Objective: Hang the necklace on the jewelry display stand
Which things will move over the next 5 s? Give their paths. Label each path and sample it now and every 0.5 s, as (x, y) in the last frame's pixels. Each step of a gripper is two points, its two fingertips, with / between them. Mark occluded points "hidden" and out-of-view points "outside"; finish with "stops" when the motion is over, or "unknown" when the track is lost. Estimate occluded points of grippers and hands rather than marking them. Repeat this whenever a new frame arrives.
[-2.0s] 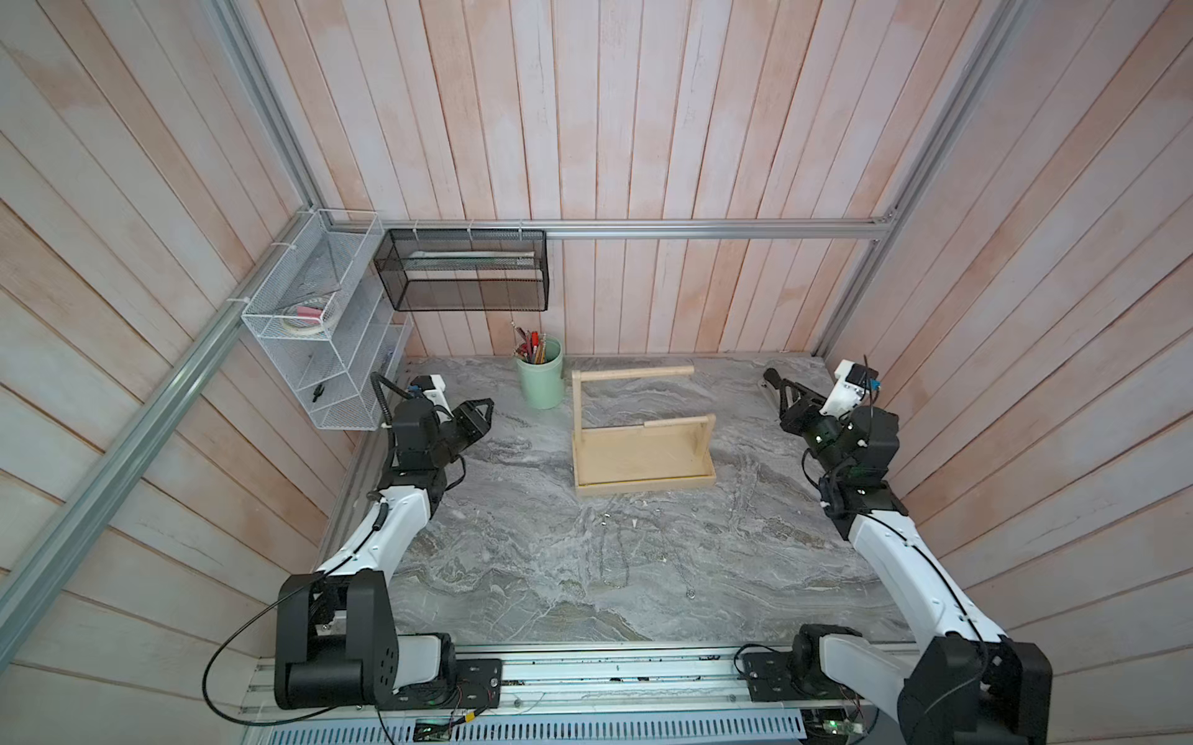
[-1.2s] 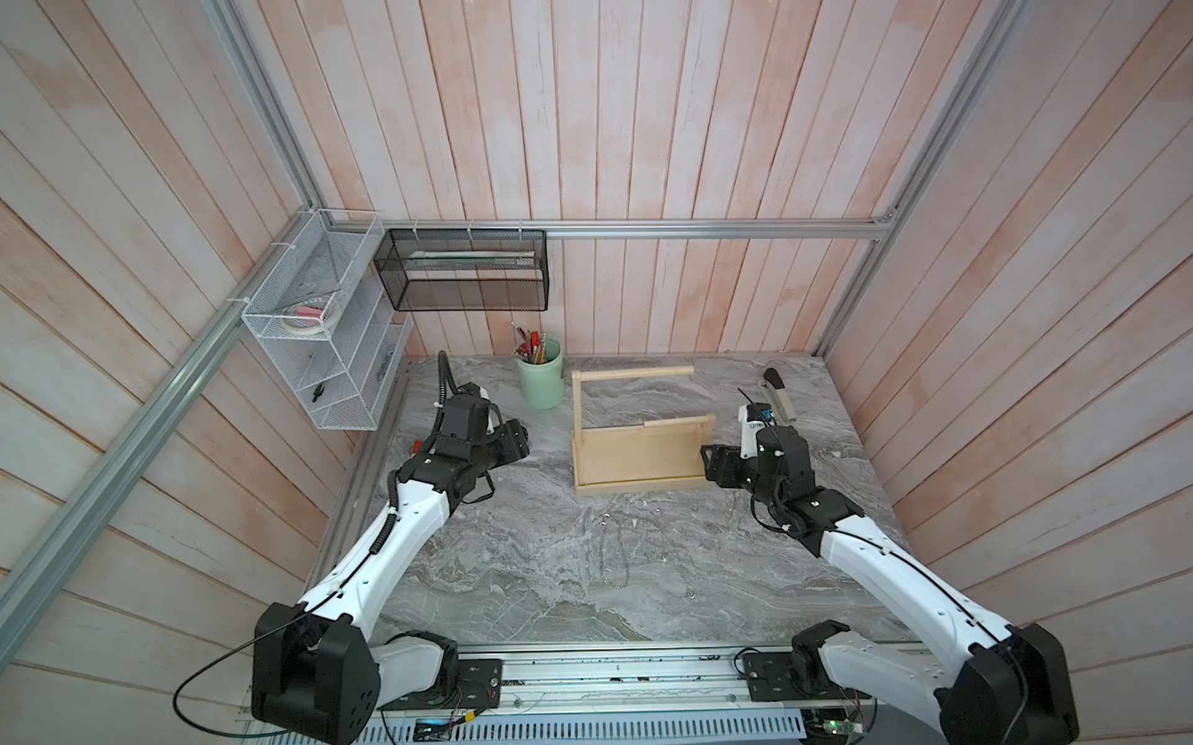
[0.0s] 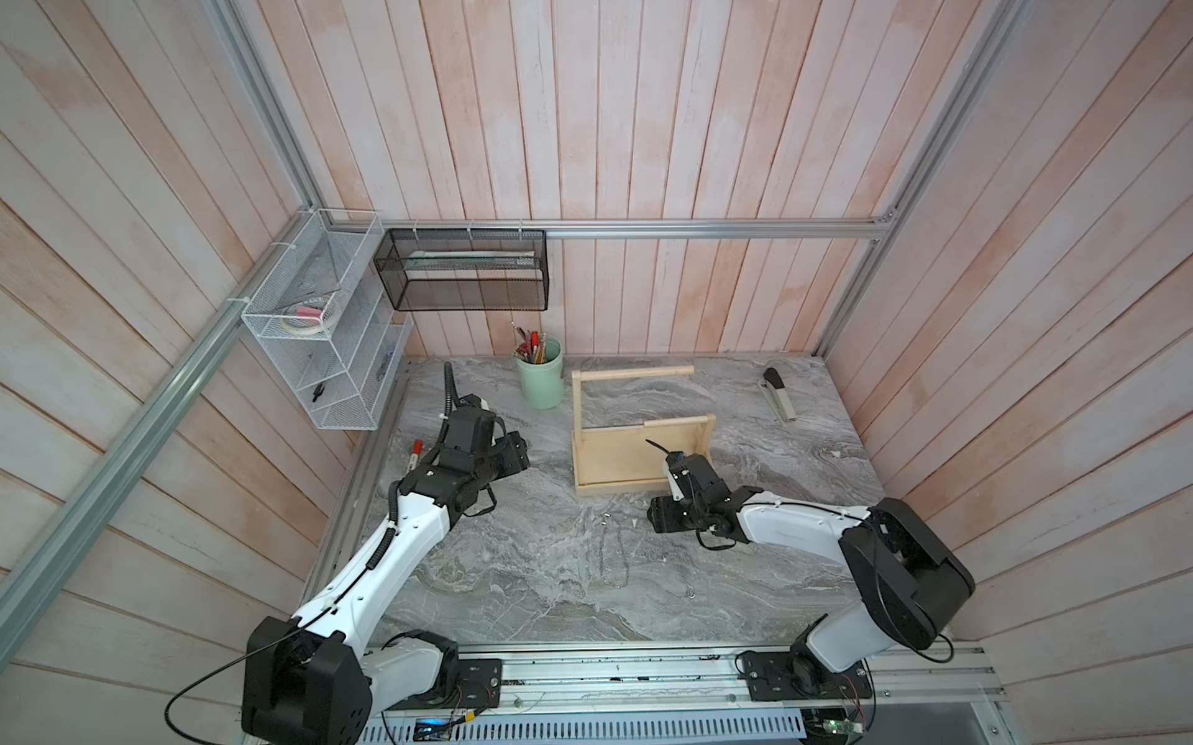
thin chain necklace with ring pendant: (665, 553) (665, 553) (665, 553) (665, 553) (665, 553) (665, 552) (661, 540) (656, 515) (652, 493) (652, 476) (650, 463)
robot's left gripper: (492, 455)/(524, 445) (490, 456)/(522, 446) (487, 456)/(520, 445) (483, 456)/(515, 445) (481, 458)/(514, 447) (481, 460)/(514, 448) (499, 460)/(529, 451) (547, 457)/(575, 458) (589, 447)/(616, 456) (617, 438)/(644, 450) (621, 424)/(649, 436)
robot's right gripper: (649, 515)/(675, 512) (645, 513)/(664, 510) (641, 522)/(660, 518) (650, 520)/(651, 520) (663, 535)/(663, 535) (667, 527)/(668, 527) (660, 503)/(661, 503) (656, 466)/(656, 465) (654, 431)/(655, 431) (654, 418)/(654, 418) (653, 417)/(653, 417)

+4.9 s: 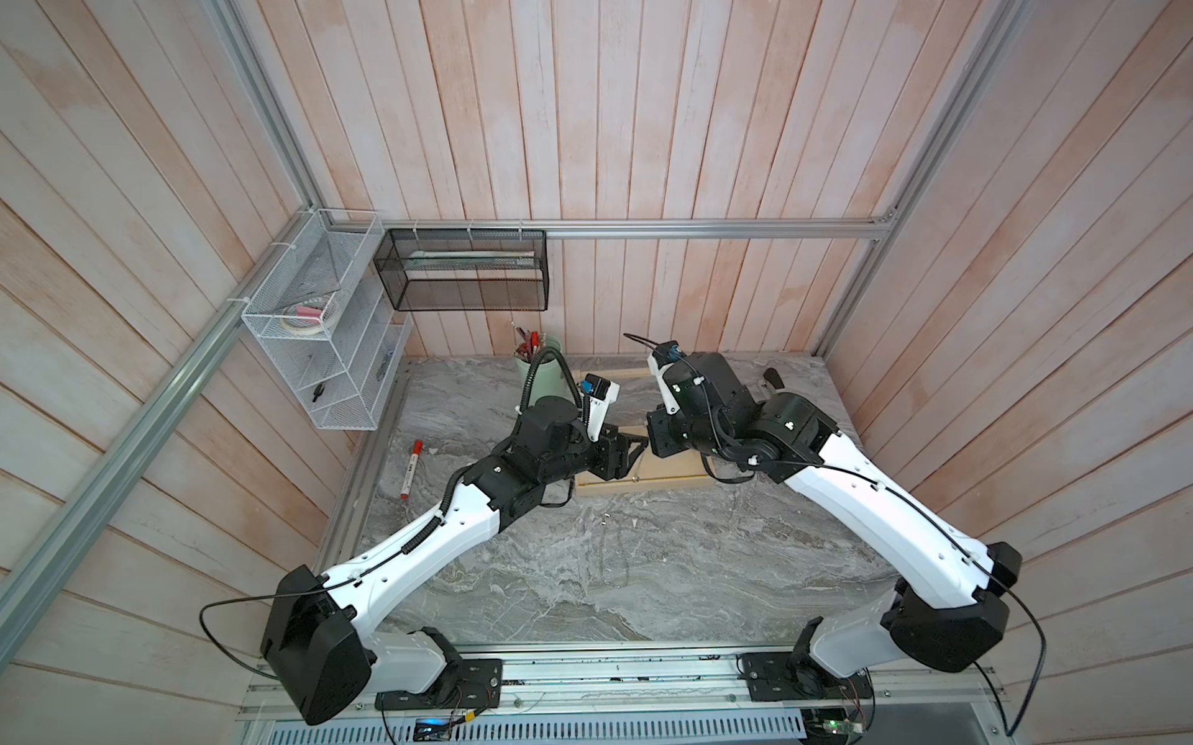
robot's left gripper: (619, 430)/(647, 442) (621, 417)/(650, 429) (625, 410)/(653, 423) (628, 412)/(656, 425) (629, 413)/(657, 425) (632, 415)/(660, 428) (632, 415)/(660, 428) (634, 414)/(662, 427) (636, 412)/(664, 424) (643, 413)/(670, 426) (648, 417)/(674, 431)

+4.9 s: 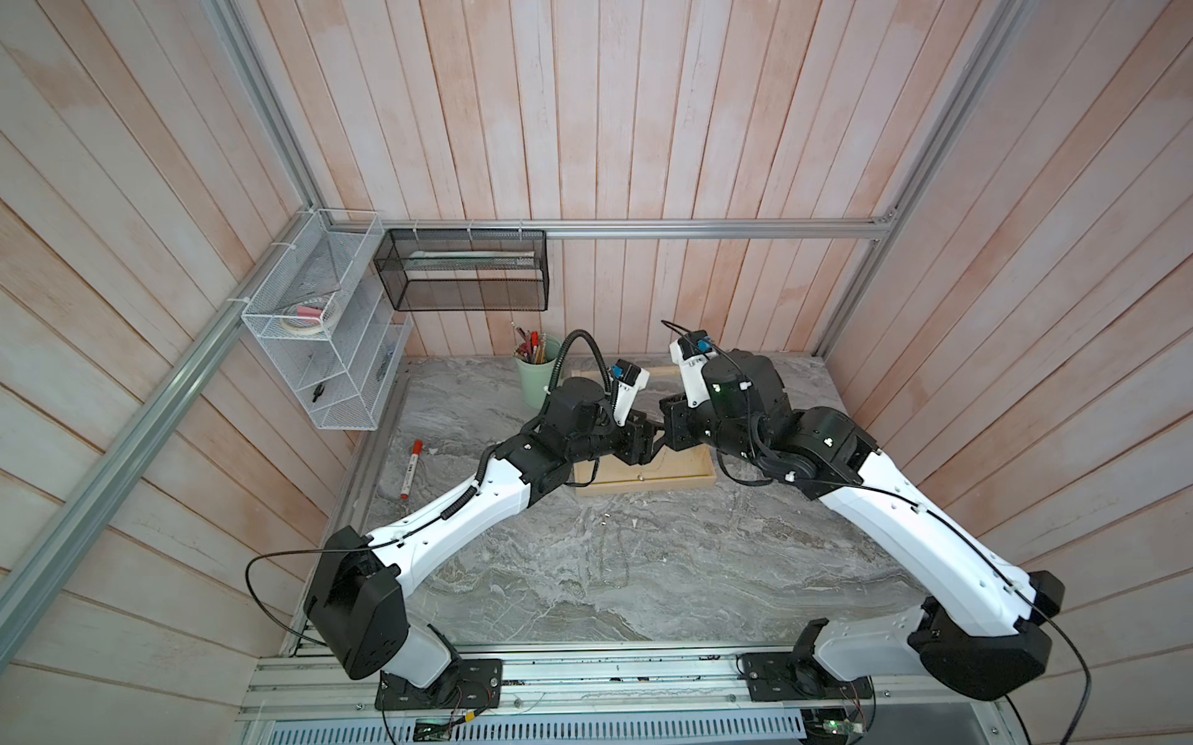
thin chain necklace with ring pendant: (654, 451) (657, 442) (664, 418) (680, 390) (688, 374) (671, 380) (643, 389) (616, 399) (606, 404) stops
robot's left gripper: (648, 417)/(674, 431) (665, 420)/(669, 422) (668, 411)/(668, 412) (694, 364)/(694, 364) (696, 343)/(696, 343) (679, 354)/(680, 354) (654, 363)/(654, 363) (618, 391)/(618, 391) (611, 404)/(611, 404) (609, 409)/(614, 410) (589, 408)/(612, 413)
robot's right gripper: (661, 404)/(661, 404) (659, 401)/(659, 401) (679, 391)/(679, 391) (705, 346)/(705, 346) (709, 334)/(709, 334) (687, 337)/(687, 337) (643, 339)/(644, 339) (611, 356)/(611, 356) (606, 366)/(606, 366) (608, 365)/(614, 363) (638, 344)/(645, 342)

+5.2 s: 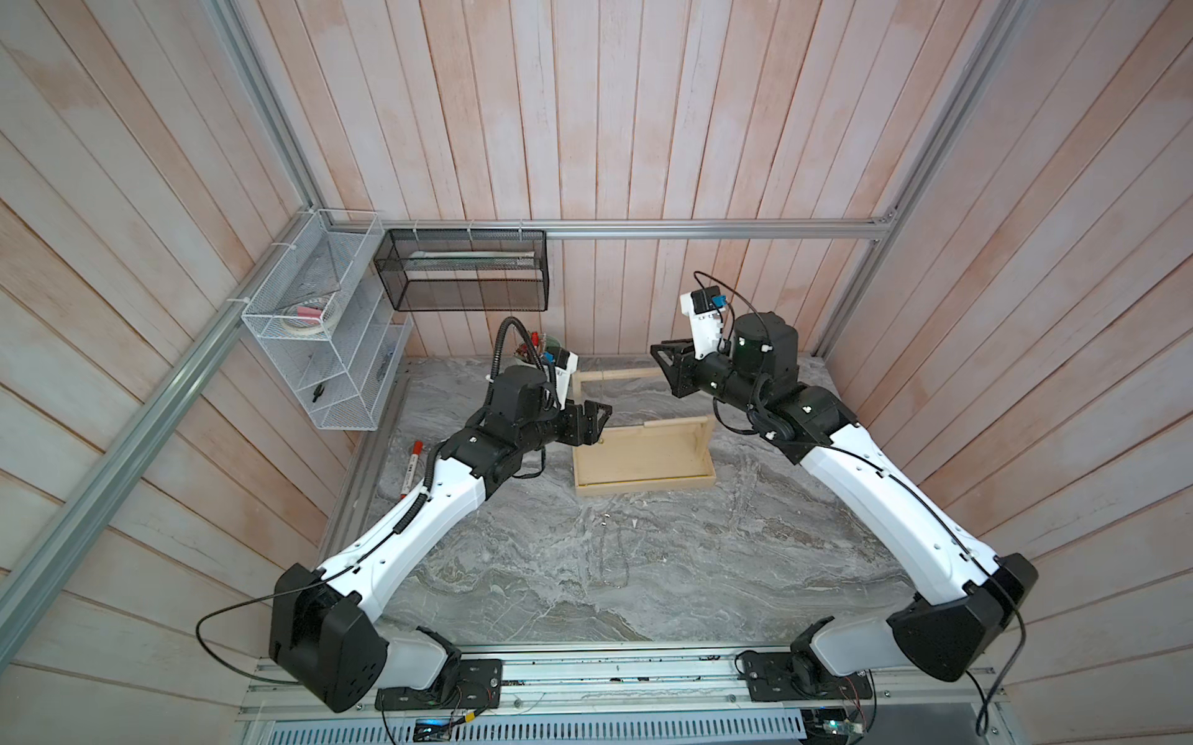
thin silver chain necklace: (610, 551) (610, 551) (610, 551) (610, 551) (610, 551) (610, 551) (610, 548) (611, 530) (615, 503) (619, 484) (623, 475)
robot's left gripper: (575, 404)/(610, 410) (534, 403)/(578, 407) (532, 480)/(573, 478) (508, 505)/(549, 496) (496, 506)/(538, 494) (494, 505)/(536, 493) (492, 504)/(534, 491) (514, 499)/(553, 491) (556, 476)/(593, 479) (577, 450)/(613, 459) (584, 434)/(620, 444)
robot's right gripper: (651, 349)/(660, 346) (670, 353)/(716, 344) (678, 442)/(708, 441) (626, 514)/(648, 507) (607, 525)/(621, 519) (611, 520)/(612, 520) (621, 516)/(621, 516) (616, 483)/(616, 483) (614, 439)/(615, 439) (614, 426)/(614, 426) (620, 420)/(620, 420)

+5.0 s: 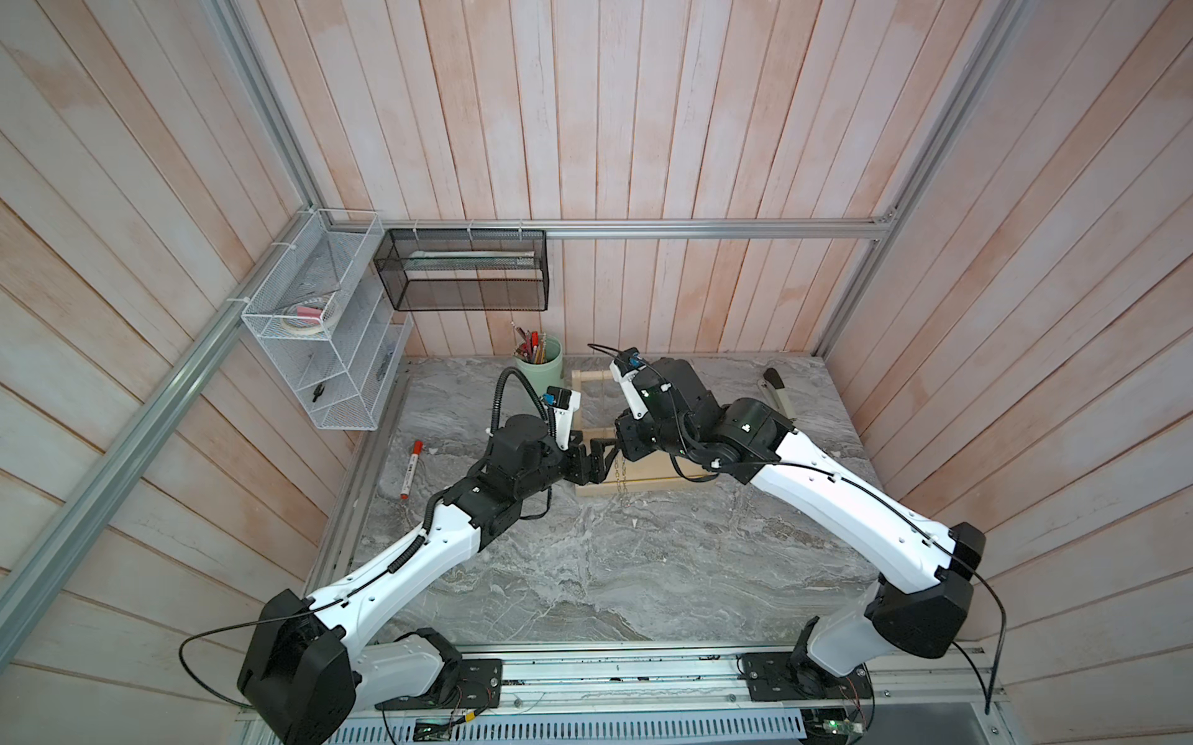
thin silver chain necklace: (623, 475) (626, 469) (628, 467) (630, 467) (626, 463) (628, 456) (651, 425) (682, 392) (699, 384) (692, 384) (667, 392)
robot's left gripper: (584, 434)/(620, 444) (590, 426)/(626, 436) (595, 422)/(631, 434) (592, 418)/(629, 430) (599, 419)/(632, 429) (625, 424)/(628, 425) (642, 394)/(642, 395) (681, 356)/(681, 356) (697, 351)/(697, 351) (686, 349)/(687, 350) (668, 353)/(668, 353)
robot's right gripper: (620, 420)/(620, 420) (623, 418)/(623, 418) (627, 418)/(627, 418) (628, 417)/(628, 417) (621, 413)/(621, 413) (620, 405)/(620, 404) (658, 381)/(659, 381) (693, 344)/(694, 344) (715, 346)/(715, 346) (707, 351)/(707, 351) (709, 354)/(709, 354)

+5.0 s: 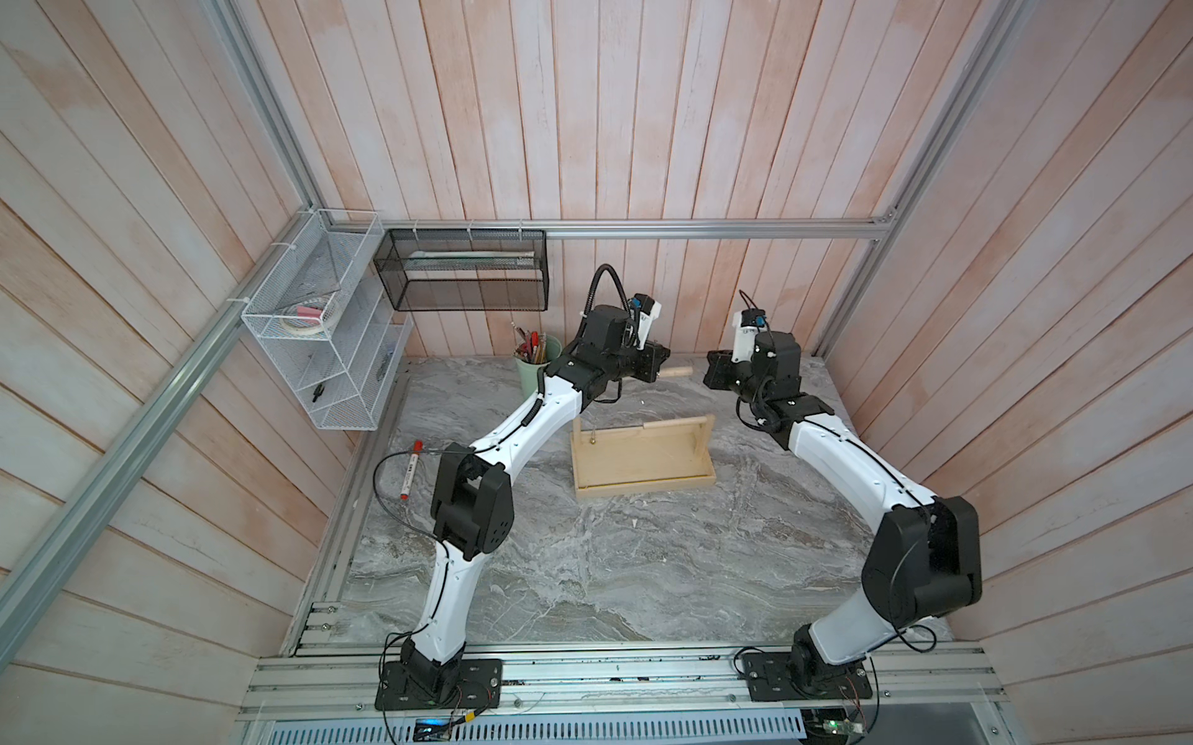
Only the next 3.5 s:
robot's left gripper: (668, 352)/(669, 352) (659, 354)/(661, 355) (653, 363)/(656, 364) (648, 364)/(654, 366) (638, 368)/(646, 371) (545, 417)/(590, 422) (459, 464)/(504, 460) (448, 459)/(493, 459)
robot's right gripper: (708, 354)/(709, 354) (708, 362)/(708, 362) (710, 367)/(710, 367) (709, 373)/(709, 373) (710, 372)/(711, 372) (724, 396)/(765, 396) (765, 465)/(812, 472) (769, 452)/(815, 461)

